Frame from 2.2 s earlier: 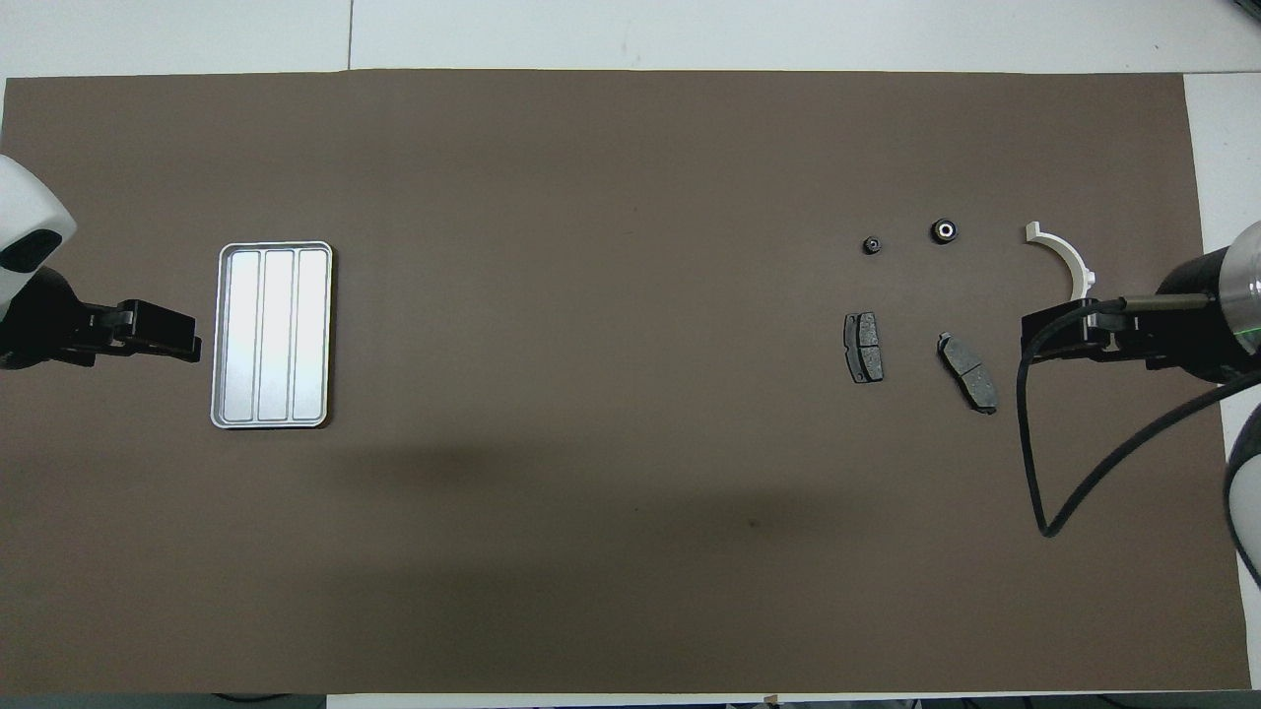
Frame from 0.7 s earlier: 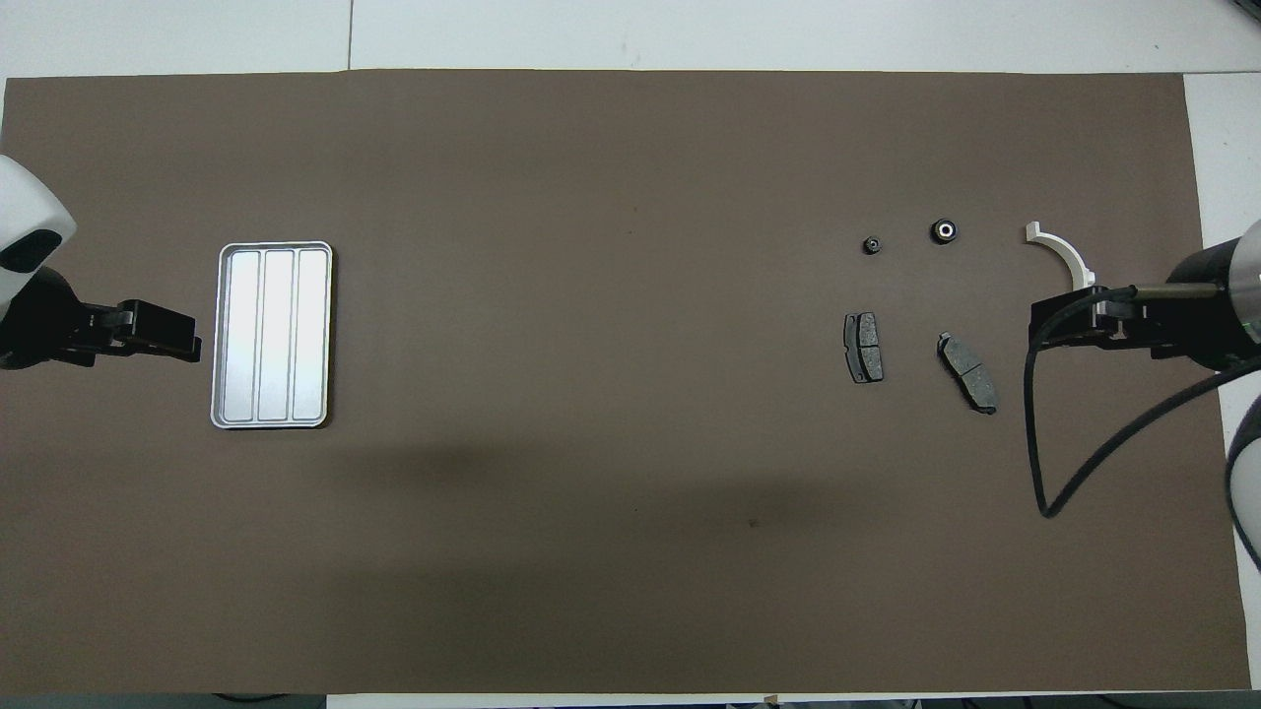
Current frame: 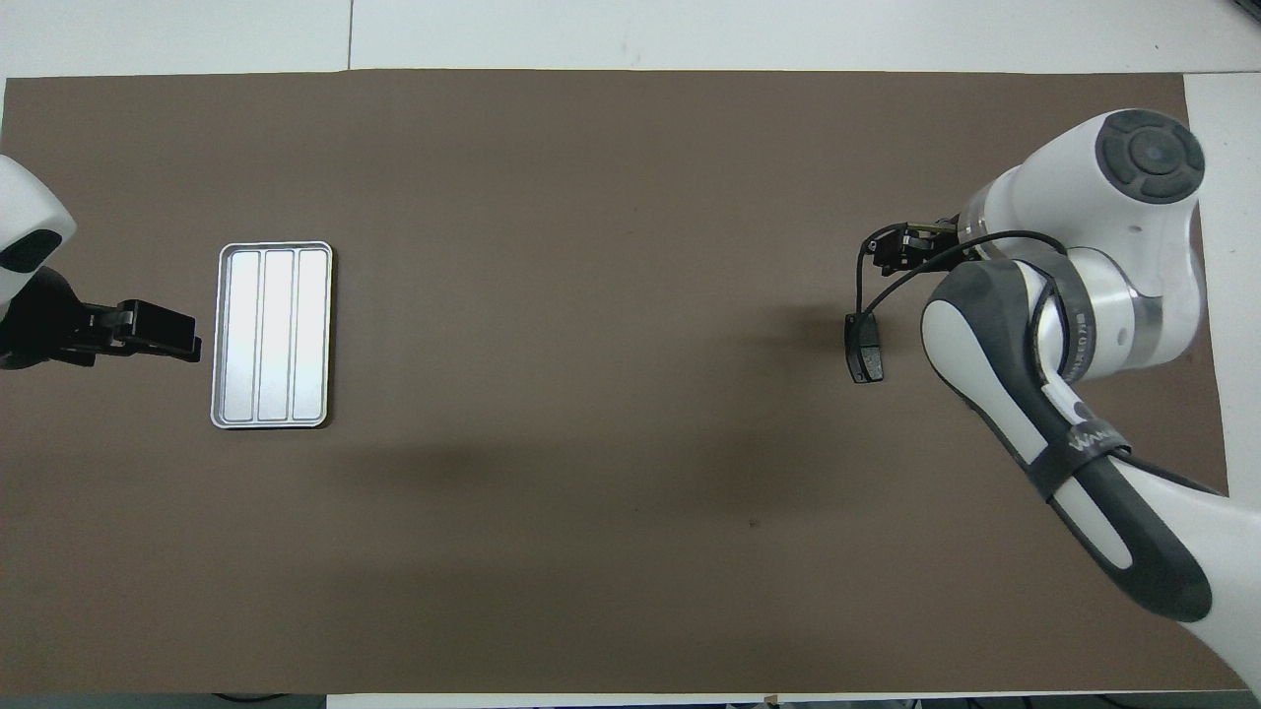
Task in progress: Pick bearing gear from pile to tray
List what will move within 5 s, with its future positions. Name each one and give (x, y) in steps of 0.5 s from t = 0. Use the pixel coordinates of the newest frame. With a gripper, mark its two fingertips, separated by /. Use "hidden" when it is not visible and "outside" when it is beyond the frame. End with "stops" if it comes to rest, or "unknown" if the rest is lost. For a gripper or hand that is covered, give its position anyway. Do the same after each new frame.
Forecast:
robot's left gripper: (188, 347)/(88, 353) (188, 347)/(88, 353) (188, 347)/(88, 353) (188, 347)/(88, 353) (186, 346)/(85, 352) (169, 345)/(67, 353) (125, 342)/(23, 355) (138, 347)/(37, 364) (144, 349)/(45, 367) (150, 344)/(52, 361) (210, 328)/(114, 350)
robot's right gripper: (967, 281)/(891, 269) (924, 258)/(858, 240) (905, 260)/(846, 241) (887, 249)/(859, 240) (882, 246)/(866, 241) (889, 253)/(870, 249) (709, 310)/(692, 298) (616, 328)/(602, 315) (602, 328)/(590, 316) (601, 330)/(588, 317) (683, 323)/(633, 279)

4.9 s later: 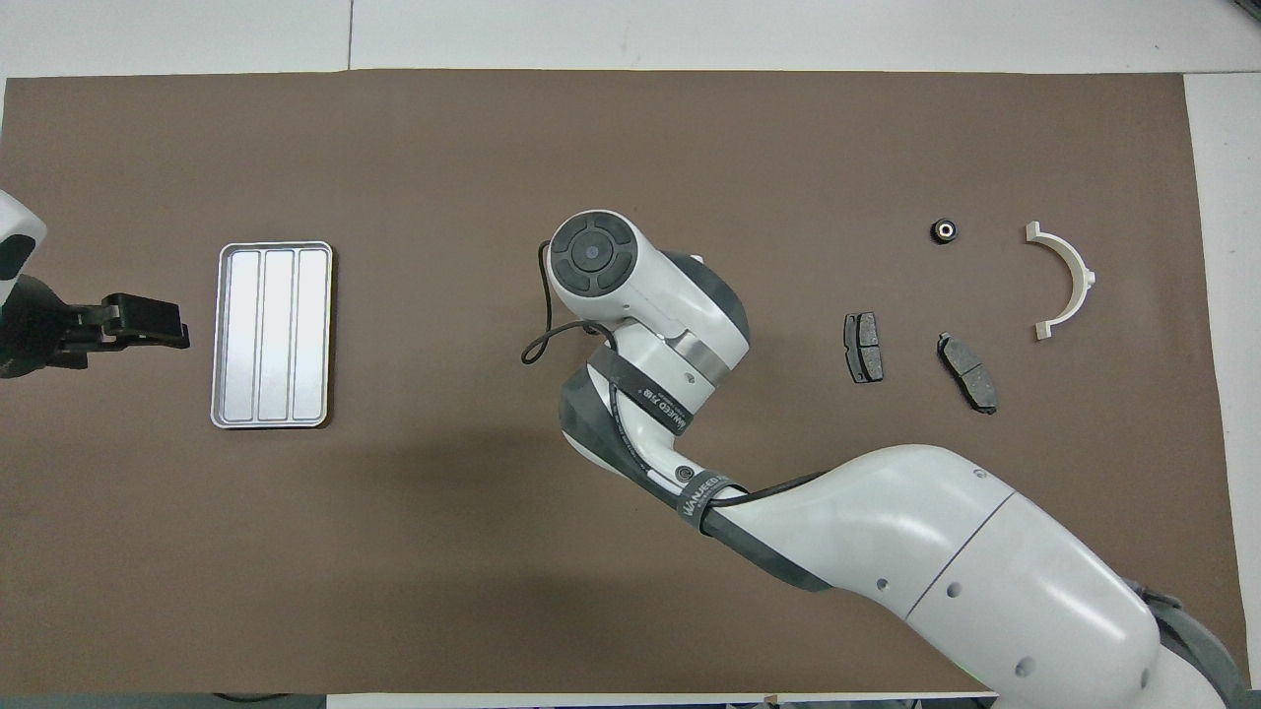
robot's left gripper: (177, 334)/(80, 354) (456, 305)/(372, 328) (586, 270)/(519, 295) (617, 293)/(553, 318) (620, 332)/(556, 355) (611, 327)/(553, 348) (611, 321)/(552, 341) (617, 326)/(557, 343) (620, 329)/(561, 344) (610, 322)/(550, 335) (591, 324)/(575, 327)
robot's right gripper: (655, 336)/(615, 298) (864, 256)/(793, 223) (978, 247)/(907, 224) (980, 245)/(914, 227) (972, 240)/(910, 224) (952, 233)/(928, 227) (965, 249)/(939, 244) (995, 241)/(965, 238) (1014, 235)/(980, 232) stops

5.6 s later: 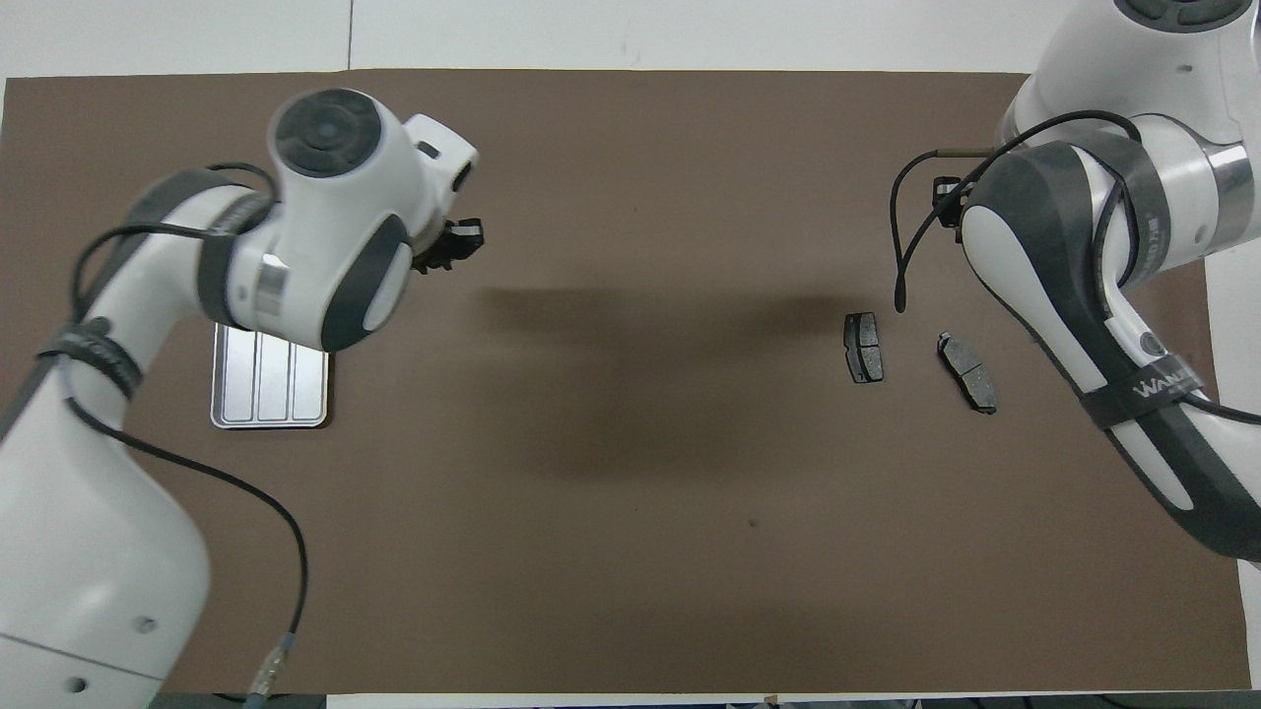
robot's left gripper: (449, 260)/(431, 264) (255, 316)/(236, 316) (276, 376)/(258, 376) (268, 381)/(250, 382) (276, 386)/(258, 386) (293, 371)/(232, 371) (457, 293)/(383, 311) (619, 316)/(552, 338) (601, 326)/(538, 348) (595, 336)/(545, 353) (585, 342)/(561, 352)
robot's right gripper: (997, 236)/(964, 234) (811, 278)/(783, 265) (610, 355)/(589, 336) (581, 359)/(563, 341) (590, 354)/(573, 337) (664, 319)/(615, 268) (870, 243)/(794, 212) (1019, 213)/(936, 207) (1030, 213)/(948, 207) (1048, 216)/(960, 210) (1117, 253)/(1016, 253)

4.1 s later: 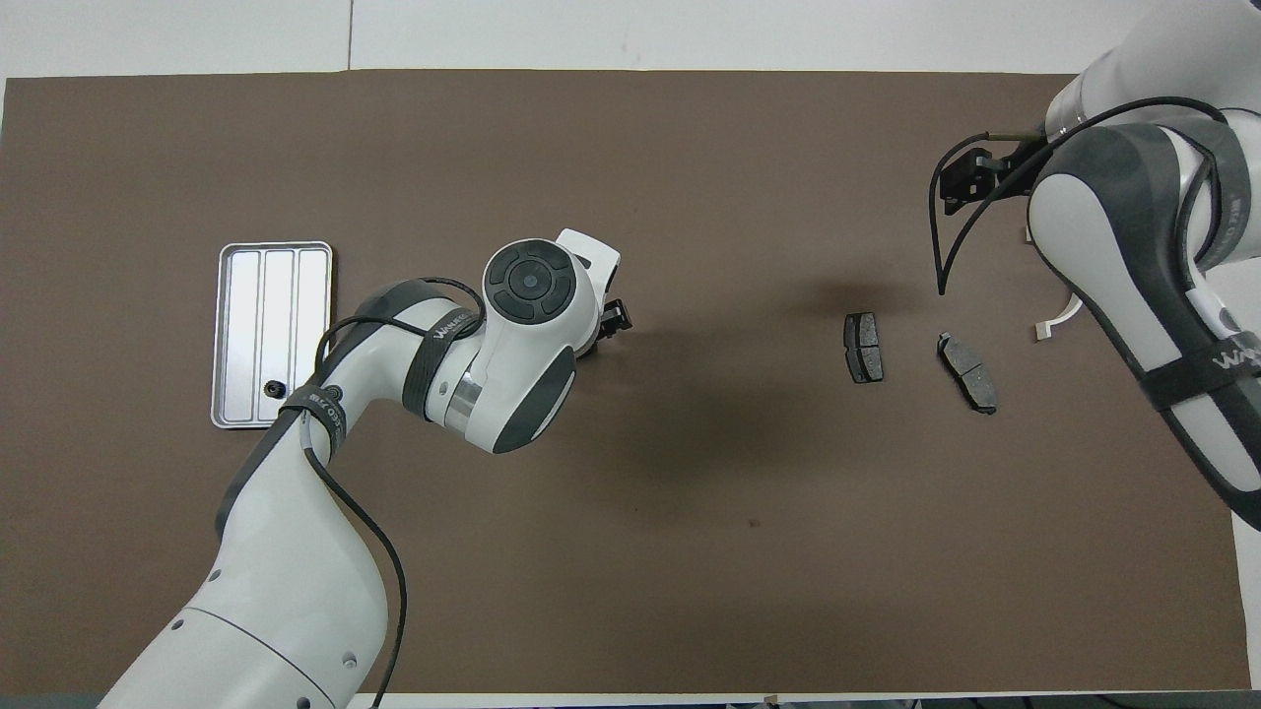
robot's left gripper: (602, 327)/(538, 349) (593, 336)/(548, 353) (582, 340)/(560, 350) (397, 250)/(370, 258) (233, 279)/(206, 280) (278, 310)/(253, 311) (280, 318)/(256, 319) (292, 316)/(228, 319) (244, 242)/(165, 263) (175, 285)/(78, 311) (132, 338)/(24, 352)
robot's right gripper: (1034, 212)/(951, 207) (1052, 224)/(962, 221) (1127, 273)/(1021, 274) (1116, 326)/(1011, 327) (1113, 326)/(1007, 326) (1116, 321)/(1010, 321) (1117, 321)/(1010, 321) (1131, 317)/(1024, 315) stops

